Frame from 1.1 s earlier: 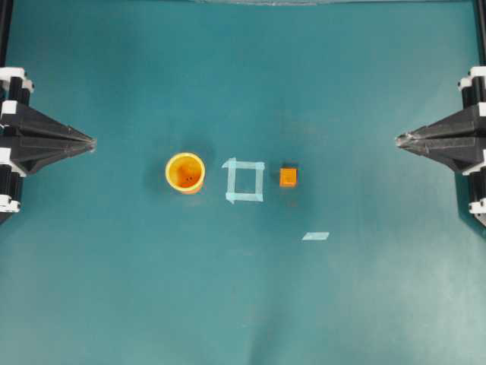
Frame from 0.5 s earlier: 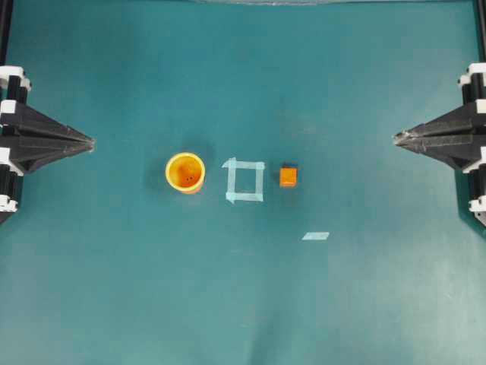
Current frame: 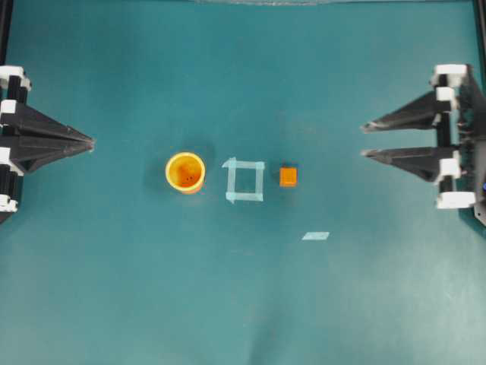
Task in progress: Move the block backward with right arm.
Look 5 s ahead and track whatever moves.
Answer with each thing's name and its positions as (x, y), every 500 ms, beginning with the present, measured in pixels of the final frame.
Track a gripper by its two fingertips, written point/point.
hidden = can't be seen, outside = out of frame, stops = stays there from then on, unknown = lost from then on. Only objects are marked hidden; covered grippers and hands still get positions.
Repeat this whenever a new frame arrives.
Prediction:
orange block: (288, 177) (288, 177) (288, 176) (288, 174) (289, 173) (289, 173) (291, 165) (292, 158) (293, 128) (294, 82) (300, 40)
robot's right gripper: (372, 169)/(369, 116) (310, 182)/(310, 135) (290, 195)/(290, 153) (283, 198)/(284, 158) (282, 192)/(284, 153) (284, 190)/(287, 158) (283, 184)/(287, 150) (285, 175)/(288, 139) (285, 150)/(291, 115) (283, 97)/(296, 65) (290, 42)/(308, 14)

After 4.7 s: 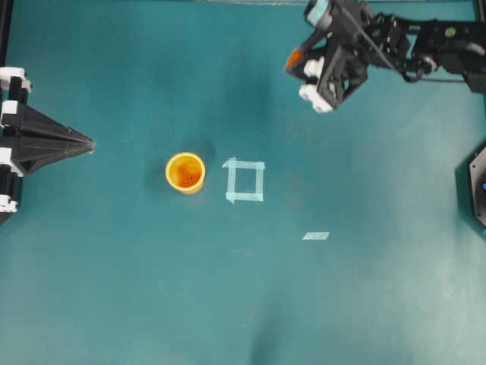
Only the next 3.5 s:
orange block: (295, 60) (303, 25) (308, 5) stops
robot's right gripper: (284, 72)/(299, 42) (296, 24)/outside (296, 17)/outside stops

